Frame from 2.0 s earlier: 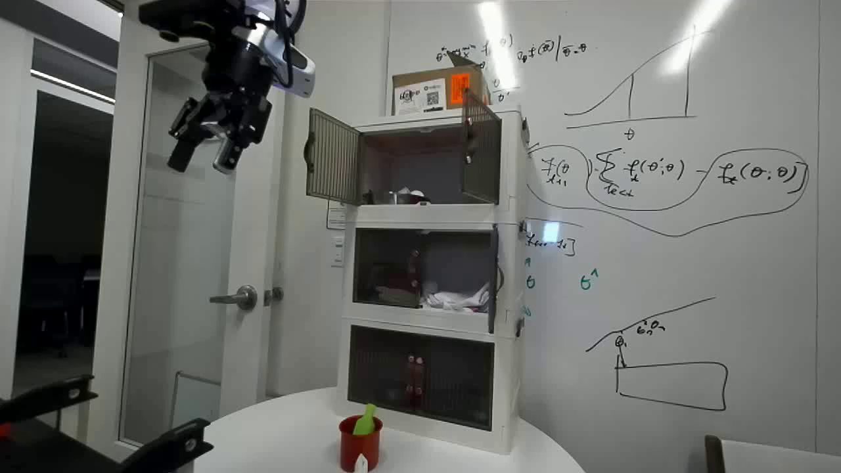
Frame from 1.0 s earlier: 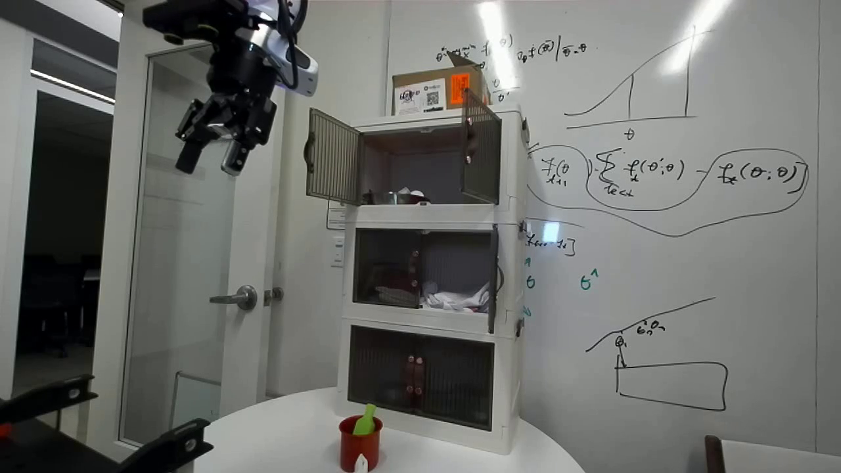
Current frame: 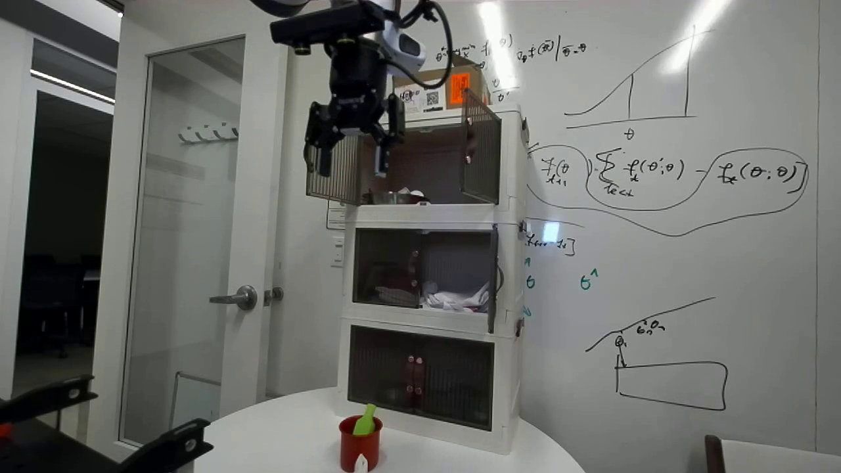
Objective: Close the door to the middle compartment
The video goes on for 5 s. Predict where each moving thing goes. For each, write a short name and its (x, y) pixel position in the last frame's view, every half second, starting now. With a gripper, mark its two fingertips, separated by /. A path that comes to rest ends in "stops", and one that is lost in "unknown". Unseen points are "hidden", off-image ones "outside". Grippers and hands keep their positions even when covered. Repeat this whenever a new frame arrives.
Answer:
smoky translucent cabinet door: (494, 279) (494, 279) (494, 279) (494, 279) (494, 279) (494, 279) (494, 279) (481, 276) (468, 274) (457, 272) (457, 272)
smoky translucent cabinet door: (481, 148) (481, 148) (481, 148) (481, 148) (481, 148) (481, 148) (481, 148) (474, 151) (468, 154) stops
gripper: (380, 177)/(328, 179) (405, 183)/(345, 179) (417, 194)/(358, 193) (466, 220)/(414, 227) (495, 221)/(448, 234) (501, 227)/(456, 240) (513, 233)/(469, 247) (479, 237)/(438, 246) (393, 229)/(355, 229) (406, 235)/(365, 238) (444, 245)/(400, 254)

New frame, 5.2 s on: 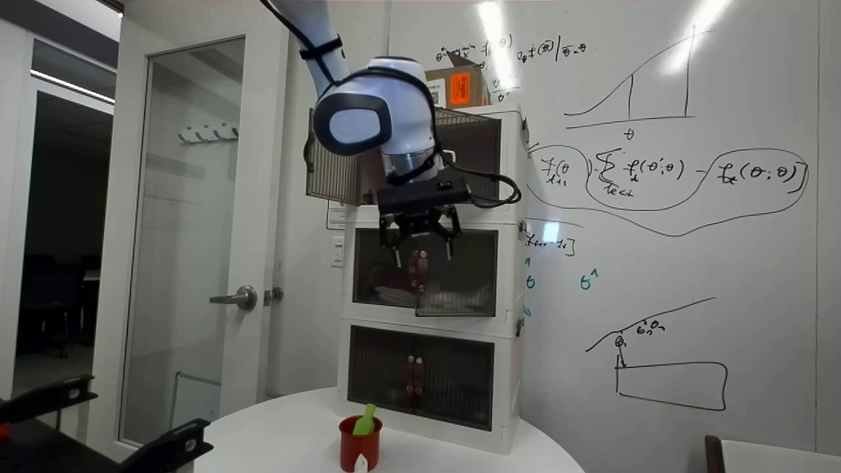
gripper: (447, 258)/(403, 266) (471, 274)/(429, 278) (470, 265)/(433, 265) (467, 251)/(431, 250) (466, 262)/(431, 256) (469, 264)/(436, 256) (465, 274)/(432, 267) (460, 276)/(426, 273) (463, 274)/(429, 272) (463, 278)/(428, 277) (443, 303)/(402, 302)

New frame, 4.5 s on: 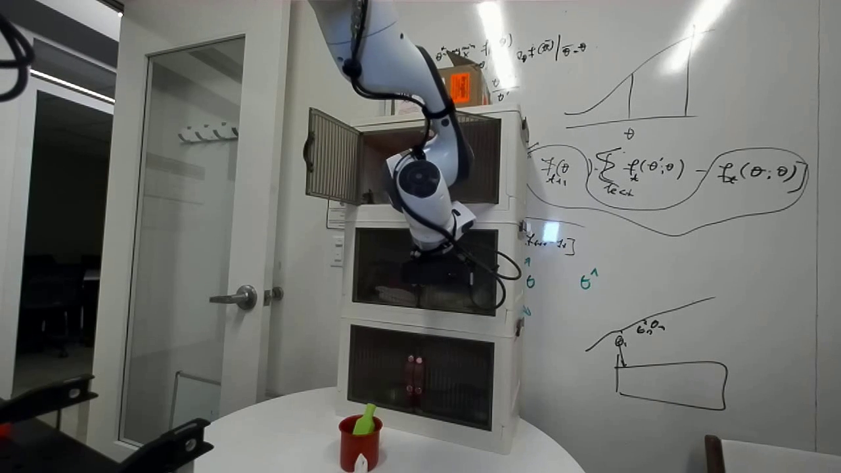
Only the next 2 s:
gripper: (463, 279)/(428, 278) (438, 304)/(397, 303) (363, 256)/(321, 260) (368, 185)/(331, 188) (357, 151)/(320, 150)

